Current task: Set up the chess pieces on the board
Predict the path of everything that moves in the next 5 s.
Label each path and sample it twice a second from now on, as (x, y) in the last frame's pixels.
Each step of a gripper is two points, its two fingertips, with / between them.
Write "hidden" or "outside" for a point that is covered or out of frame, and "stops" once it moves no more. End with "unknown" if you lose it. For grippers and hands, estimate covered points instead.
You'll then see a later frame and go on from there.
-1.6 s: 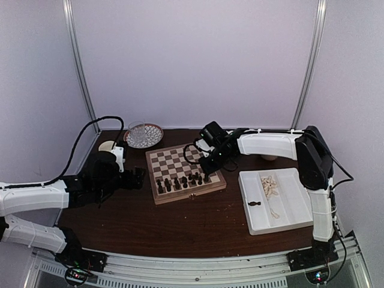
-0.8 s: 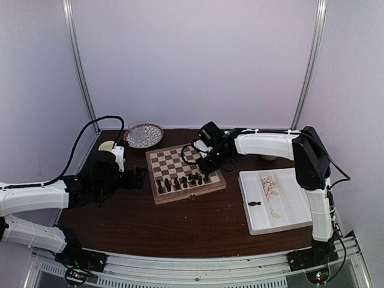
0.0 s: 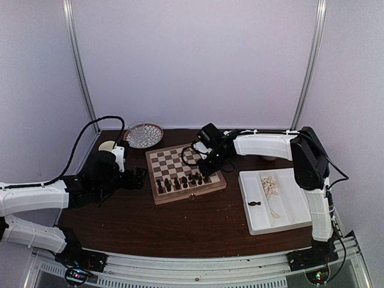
dark chess piece: (253, 203) (253, 203) (253, 203) (253, 203) (253, 203) hidden hidden hidden hidden (214, 176) (195, 189)
dark chess pawn: (257, 203) (257, 203) (257, 203) (257, 203) (257, 203) hidden hidden hidden hidden (212, 173) (192, 186)
robot's left gripper: (125, 167)/(147, 171) (125, 167)/(147, 171) (125, 165)/(146, 170) (126, 166)/(147, 171) (126, 165)/(147, 171) (125, 164)/(146, 170) (125, 164)/(146, 170) (126, 164)/(146, 170) (131, 166)/(150, 173) (158, 175)/(168, 184) (175, 183)/(182, 191)
robot's right gripper: (203, 172)/(206, 170) (203, 172)/(207, 169) (210, 149)/(216, 146) (253, 194)/(259, 190) (253, 198)/(261, 194) (251, 202)/(257, 198) (249, 206)/(255, 202) (250, 207)/(253, 205) (253, 190)/(255, 189) (218, 184)/(220, 183) (195, 194)/(196, 193)

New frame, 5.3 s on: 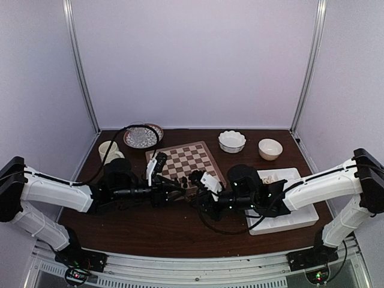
dark chess piece: (188, 199) (189, 197) (189, 197) (190, 196) (188, 194) (178, 186) (172, 182) (171, 182) (171, 181) (171, 181) hidden
dark chess pawn: (186, 196) (187, 195) (187, 195) (188, 193) (183, 190) (174, 182) (169, 180) (168, 179) (167, 178) (166, 178) (163, 178)
robot's left gripper: (181, 186)/(185, 192) (183, 188)/(187, 193) (186, 190)/(187, 191) (185, 188)/(186, 189) (178, 183)/(179, 185) (169, 175)/(170, 176) (163, 173)/(163, 175) (163, 172)/(163, 174) (162, 172)/(162, 173) (161, 172)/(161, 173) (155, 172)/(156, 174)
robot's right gripper: (190, 204)/(191, 203) (190, 202)/(191, 200) (190, 202)/(192, 199) (188, 204)/(193, 195) (195, 195)/(202, 184) (179, 195)/(186, 187) (172, 188)/(175, 184) (173, 186)/(173, 184) (173, 186)/(174, 185) (180, 183)/(181, 182) (211, 164)/(214, 163)

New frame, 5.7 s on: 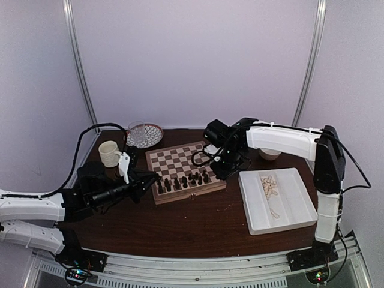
dark chess pawn: (160, 178) (161, 178) (161, 178) (161, 178) (161, 178) (161, 178) (164, 180) (179, 191) (193, 201) (199, 205) (205, 209)
robot's left gripper: (156, 174)/(157, 175) (158, 175)/(159, 176) (158, 175)/(160, 177) (158, 176)/(160, 177) (158, 176)/(160, 177) (158, 175)/(160, 177) (158, 176)/(160, 177) (175, 190)/(177, 191) (192, 205)/(193, 207) (198, 206)/(199, 208) (194, 201)/(202, 210)
robot's right gripper: (221, 178)/(223, 176) (222, 177)/(223, 176) (218, 178)/(220, 176) (216, 178)/(220, 176) (216, 177)/(219, 175) (216, 176)/(218, 174) (212, 177)/(219, 172) (219, 168)/(229, 161) (222, 180)/(233, 175) (225, 172)/(237, 168) (226, 171)/(237, 167)

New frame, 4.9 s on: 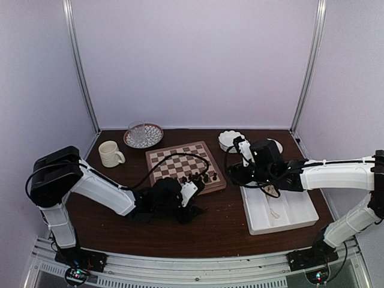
dark chess pawn: (205, 209) (205, 209) (206, 209) (207, 209) (212, 209) (218, 209) (220, 210) (220, 210) (219, 211) (218, 211) hidden
robot's left gripper: (194, 202)/(202, 211) (175, 178)/(185, 187) (197, 202)/(203, 213) (204, 206)/(210, 215) (204, 205)/(209, 212) (203, 206)/(209, 215) (202, 205)/(209, 214) (201, 206)/(208, 215) (202, 207)/(210, 216) (207, 206)/(215, 216) (205, 205)/(214, 214)
robot's right gripper: (226, 171)/(238, 167) (219, 182)/(228, 177) (227, 185)/(236, 180) (230, 179)/(240, 174) (230, 179)/(240, 175) (234, 182)/(238, 179) (230, 210)/(230, 210) (221, 210)/(221, 210) (217, 212)/(217, 212) (221, 212)/(221, 212) (214, 212)/(214, 212)

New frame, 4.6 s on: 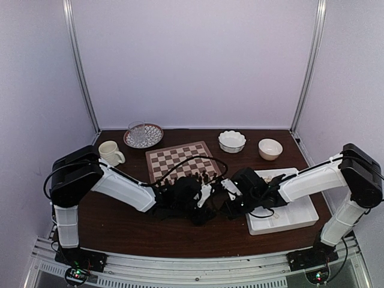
dark chess pawn: (218, 211) hidden hidden hidden hidden (208, 206) (207, 207) (206, 209) (207, 209) (212, 196) (217, 171)
robot's left gripper: (206, 206)/(215, 216) (205, 205)/(214, 214) (208, 207)/(211, 211) (207, 208)/(209, 210) (203, 206)/(205, 209) (203, 206)/(204, 210) (205, 208)/(206, 212) (205, 209)/(206, 213) (205, 210)/(206, 214) (197, 193)/(205, 212) (162, 167)/(178, 179)
robot's right gripper: (220, 212)/(220, 212) (214, 212)/(214, 212) (219, 210)/(219, 210) (226, 201)/(229, 200) (215, 204)/(220, 202) (211, 206)/(213, 204) (209, 209)/(211, 208) (208, 209)/(208, 209) (207, 209)/(208, 209) (218, 195)/(219, 194) (220, 165)/(221, 164)

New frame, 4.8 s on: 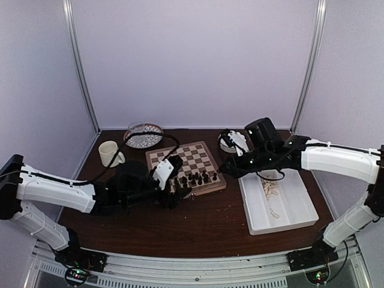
robot's left gripper: (177, 173)/(191, 189) (138, 161)/(156, 169) (132, 161)/(151, 168) (132, 162)/(151, 169) (132, 164)/(151, 170) (133, 164)/(151, 171) (132, 164)/(151, 171) (127, 161)/(150, 171) (107, 158)/(131, 166) (85, 161)/(108, 166) (79, 167)/(101, 169)
robot's right gripper: (221, 169)/(222, 169) (217, 169)/(218, 168) (213, 164)/(214, 164) (214, 168)/(215, 167) (213, 171)/(214, 170) (211, 171)/(215, 169) (211, 153)/(217, 149) (240, 145)/(258, 137) (271, 161)/(294, 154) (283, 163)/(300, 160) (281, 158)/(301, 156)

